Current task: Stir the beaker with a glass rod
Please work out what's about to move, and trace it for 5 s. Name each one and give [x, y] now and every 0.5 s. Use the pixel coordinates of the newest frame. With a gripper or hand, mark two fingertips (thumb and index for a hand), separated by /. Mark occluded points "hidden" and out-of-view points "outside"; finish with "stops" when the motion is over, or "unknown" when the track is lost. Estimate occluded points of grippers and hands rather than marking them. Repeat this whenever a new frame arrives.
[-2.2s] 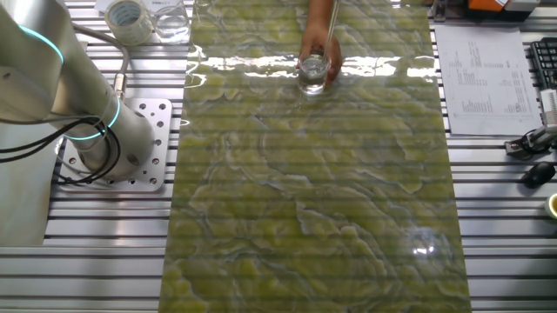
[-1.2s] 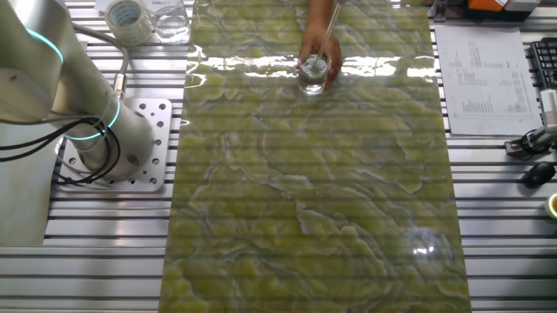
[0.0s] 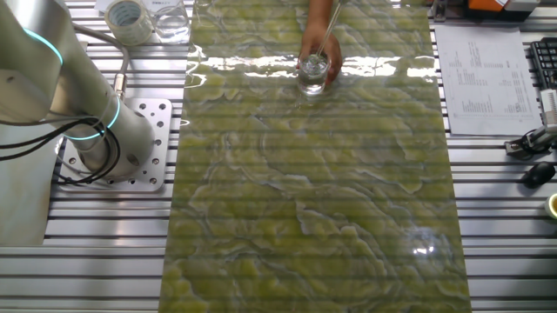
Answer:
glass rod: [327, 36] [328, 36] [328, 36] [328, 36] [331, 37] [345, 42] [352, 45] [353, 45] [352, 43] [350, 41] [346, 39]
human hand: [298, 67]/[326, 87] [298, 67]/[326, 88] [298, 67]/[326, 88] [298, 67]/[326, 88] [298, 67]/[326, 88] [298, 66]/[326, 87] [298, 55]/[328, 86] [315, 50]/[328, 82] [327, 53]/[329, 80] [328, 51]/[332, 74] [329, 47]/[337, 67]
black robot hand: outside [339, 1]/[345, 2] [339, 1]/[345, 3] [338, 2]/[345, 3] [338, 2]/[346, 3] [342, 5]/[354, 2] [343, 7]/[357, 2] [343, 7]/[358, 3] [345, 8]/[359, 3] [350, 19]/[362, 17] [355, 34]/[366, 35]
gripper: outside/[341, 2] [339, 2]/[340, 4] [337, 3]/[339, 5] [339, 1]/[341, 3] [339, 1]/[341, 3] outside/[341, 6] outside/[343, 6] outside/[343, 8] [341, 4]/[345, 11] [347, 22]/[347, 22] [353, 42]/[353, 42]

